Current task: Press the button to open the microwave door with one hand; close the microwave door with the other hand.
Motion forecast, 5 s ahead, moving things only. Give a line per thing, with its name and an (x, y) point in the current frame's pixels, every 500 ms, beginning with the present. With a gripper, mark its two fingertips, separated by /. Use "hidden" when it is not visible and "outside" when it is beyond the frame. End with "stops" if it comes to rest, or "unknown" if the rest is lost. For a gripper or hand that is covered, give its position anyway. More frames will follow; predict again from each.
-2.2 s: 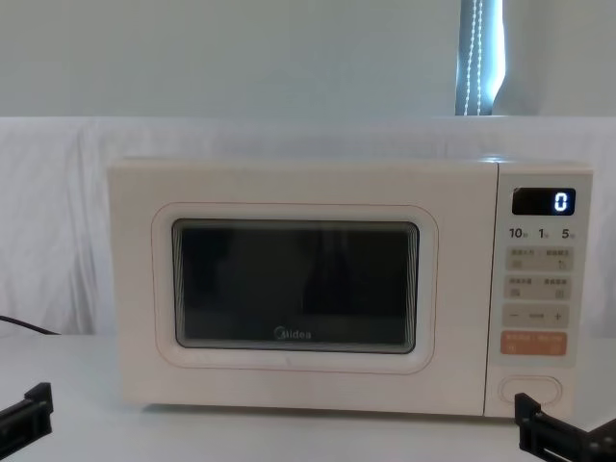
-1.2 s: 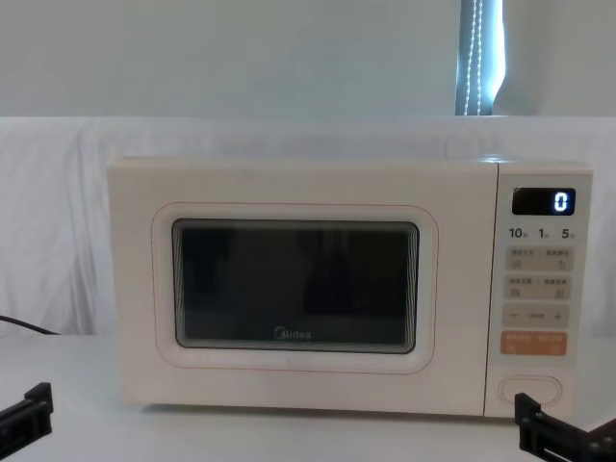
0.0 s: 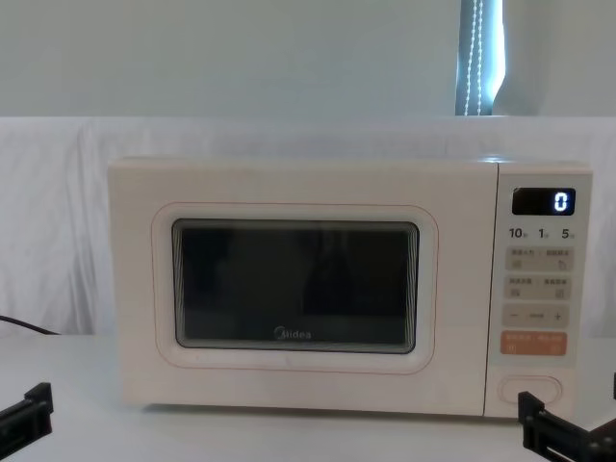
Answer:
right gripper: (524, 402)/(614, 384) (544, 398)/(599, 386) (569, 396)/(587, 392) (583, 392)/(592, 390) (584, 377)/(593, 374) (553, 370)/(562, 367) (520, 376)/(528, 373) (524, 386)/(532, 383) (526, 388)/(534, 385) stops

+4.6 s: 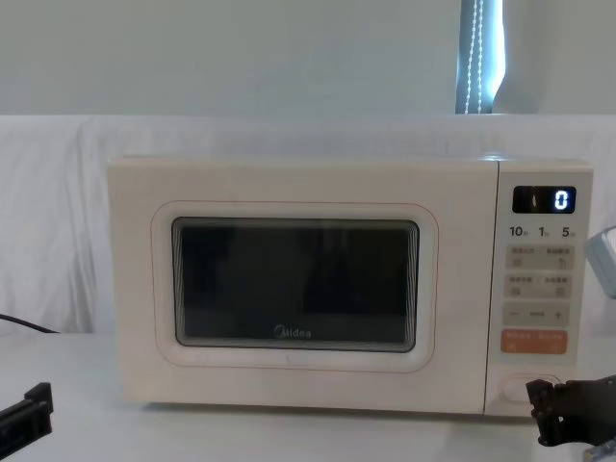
cream microwave door with dark window: (303, 286) (303, 286) (303, 286) (303, 286) (303, 286) (303, 286) (300, 286) (295, 305) (224, 324) (174, 327) (149, 327)
right gripper: (529, 390)/(537, 387) (529, 390)/(537, 387) (529, 390)/(537, 387) (529, 388)/(537, 385) (528, 388)/(536, 385) (526, 388)/(534, 385) (521, 387)/(528, 384) (514, 388)/(521, 385) (525, 385)/(533, 382) (534, 384)/(542, 381) (552, 382)/(560, 379)

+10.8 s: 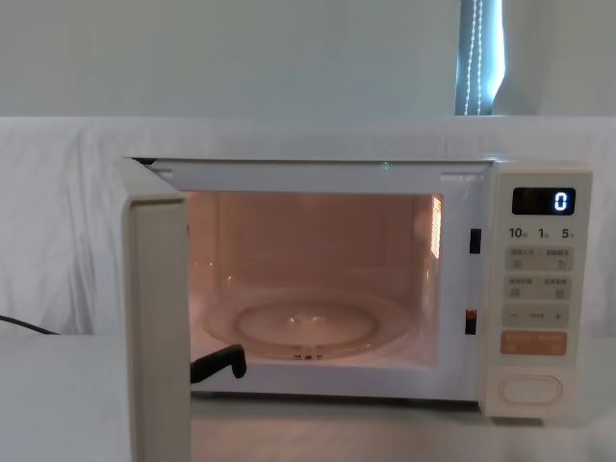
cream microwave door with dark window: (149, 327) (149, 327) (149, 327) (164, 327) (189, 327) (224, 326) (257, 319) (283, 311) (296, 305) (300, 299) (303, 294)
left gripper: outside outside (4, 274)/(0, 272) (51, 265)/(46, 263) (129, 249)/(122, 247) (202, 237)/(193, 235) (243, 227)/(235, 225) (279, 215)/(271, 213) (297, 209)/(288, 206) (302, 206)/(294, 202) (308, 203)/(300, 199)

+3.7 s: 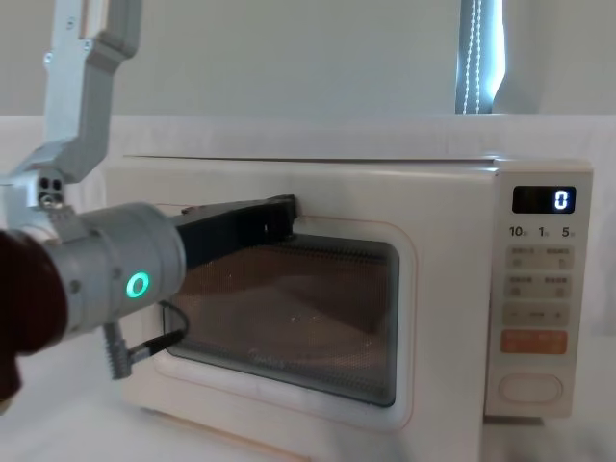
cream microwave door with dark window: (294, 308) (297, 303) (301, 297) (304, 292) (306, 287) stops
left gripper: (294, 211)/(285, 208) (299, 208)/(291, 204) (305, 205)/(297, 201) (311, 202)/(304, 198) (323, 200)/(315, 196) (329, 198)/(320, 194) (330, 200)/(321, 196) (330, 202)/(321, 198) (329, 199)/(321, 195) (311, 193)/(304, 190) (265, 205)/(226, 203)

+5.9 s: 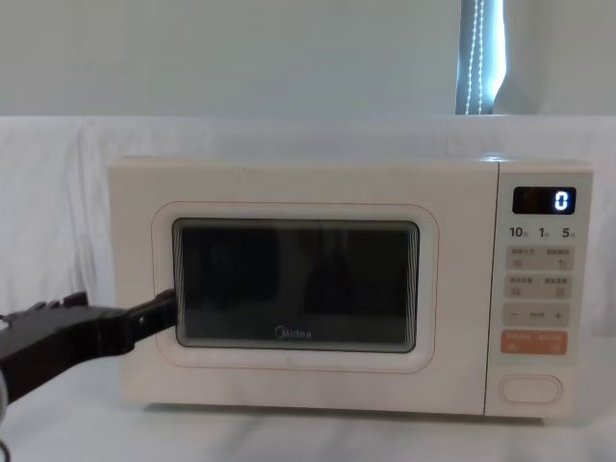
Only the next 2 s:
left gripper: (173, 305)/(83, 305) (141, 339)/(48, 340) (137, 343)/(44, 344) (133, 346)/(41, 347) (130, 349)/(38, 350)

